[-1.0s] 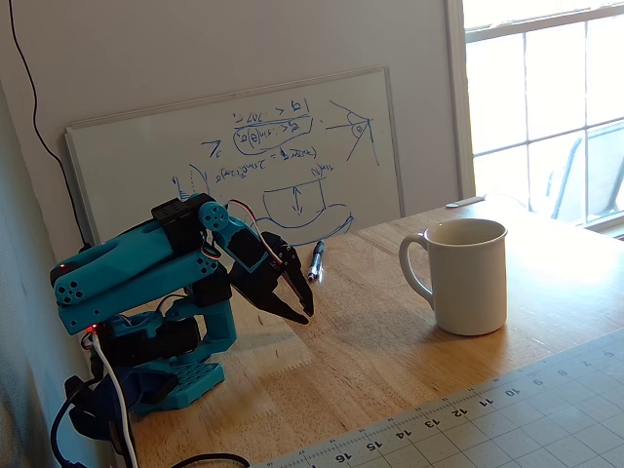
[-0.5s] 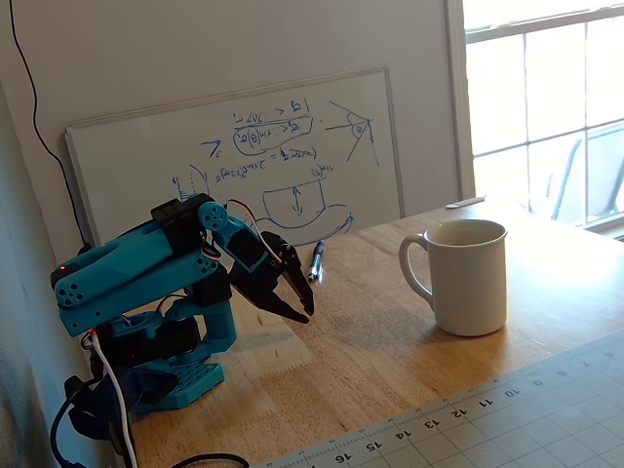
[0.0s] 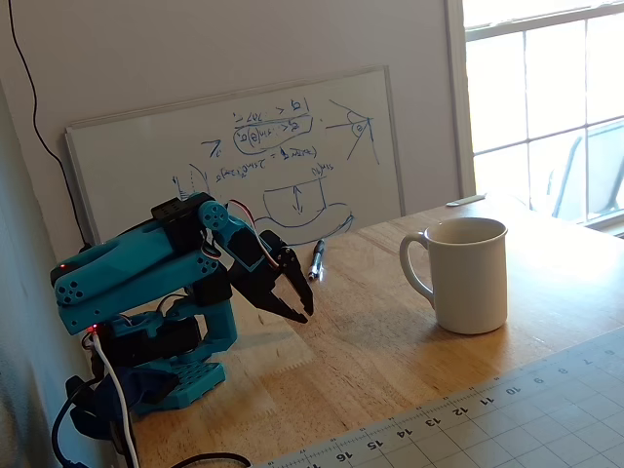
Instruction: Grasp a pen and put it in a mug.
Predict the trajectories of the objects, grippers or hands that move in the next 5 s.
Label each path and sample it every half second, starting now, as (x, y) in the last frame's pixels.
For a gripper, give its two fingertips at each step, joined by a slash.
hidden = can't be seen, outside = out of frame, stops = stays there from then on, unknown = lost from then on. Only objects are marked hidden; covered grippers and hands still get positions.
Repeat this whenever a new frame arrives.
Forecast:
black and silver pen: (316, 260) (316, 260) (316, 260) (316, 260) (316, 260) (316, 260) (316, 260) (316, 260) (318, 260) (334, 241) (357, 201)
gripper: (308, 321)/(310, 320) (307, 284)/(323, 273) (313, 241)/(342, 233) (313, 231)/(339, 230) (319, 248)/(343, 248) (310, 263)/(335, 263) (308, 268)/(333, 268) (308, 267)/(320, 268) (313, 267)/(320, 267) (327, 255)/(334, 255) (355, 202)/(361, 202)

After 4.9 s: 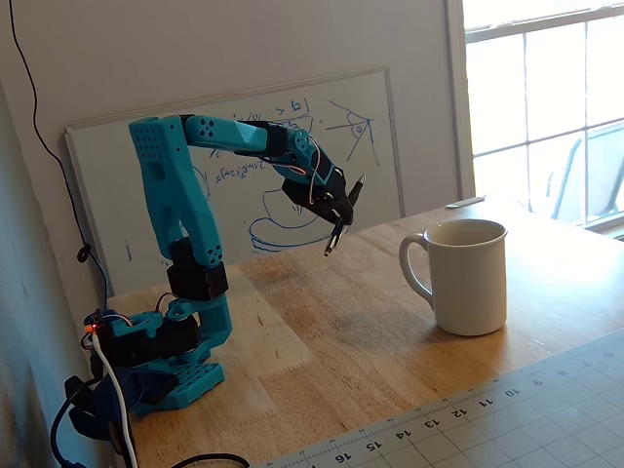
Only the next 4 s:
black and silver pen: (345, 215) (390, 162) (436, 109) (459, 157) (474, 233) (477, 257) stops
gripper: (342, 222)/(349, 222) (394, 140)/(400, 140) (445, 121)/(448, 121) (464, 184)/(468, 185) (467, 193)/(481, 197) (453, 149)/(459, 149) (414, 186)/(417, 179) (362, 245)/(362, 245) (340, 304)/(340, 304)

